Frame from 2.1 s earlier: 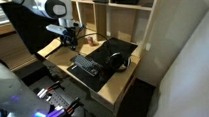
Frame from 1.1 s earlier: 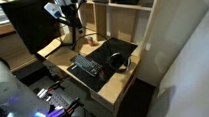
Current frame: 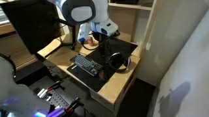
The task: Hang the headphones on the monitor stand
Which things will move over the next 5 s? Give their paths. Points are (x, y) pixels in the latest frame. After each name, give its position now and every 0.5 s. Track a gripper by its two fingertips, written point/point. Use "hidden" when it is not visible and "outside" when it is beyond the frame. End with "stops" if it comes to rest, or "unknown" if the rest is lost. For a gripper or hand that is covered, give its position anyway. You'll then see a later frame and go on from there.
black and white headphones: (120, 62) (120, 62) (120, 62) (120, 62) (120, 62) (120, 62) (120, 62) (119, 52) (118, 41) (115, 34) (98, 24)
gripper: (104, 57)/(103, 47) (106, 62)/(107, 53) (111, 63)/(115, 56) (110, 67)/(114, 60) (112, 71)/(116, 65) (114, 74)/(118, 68) (116, 73)/(119, 70) (118, 69)/(119, 68) (118, 58)/(119, 56) (112, 47)/(113, 45) (96, 37)/(96, 35)

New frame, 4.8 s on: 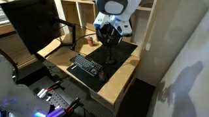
black and white headphones: (111, 34) (78, 9) (67, 10) (55, 13) (56, 14) (60, 12) (66, 18) (65, 19) (63, 17) (62, 18) (61, 20)
gripper: (106, 46)/(106, 44) (76, 20)/(76, 19) (67, 21)/(67, 20) (52, 19)/(52, 19) (50, 18)/(51, 17) (54, 12)/(55, 12) (59, 19)/(60, 19) (58, 17)/(59, 17) (55, 15)/(56, 16) (52, 15)/(53, 16) (53, 21)/(54, 21)

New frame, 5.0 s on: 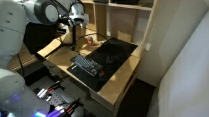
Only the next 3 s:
black and white headphones: (61, 20) (63, 22) (63, 25) (67, 27) stops
gripper: (53, 21)/(54, 21) (55, 23)/(56, 24) (56, 22)/(61, 24) (57, 21)/(63, 22) (58, 23)/(64, 23) (55, 25)/(61, 23) (63, 29)/(68, 26)

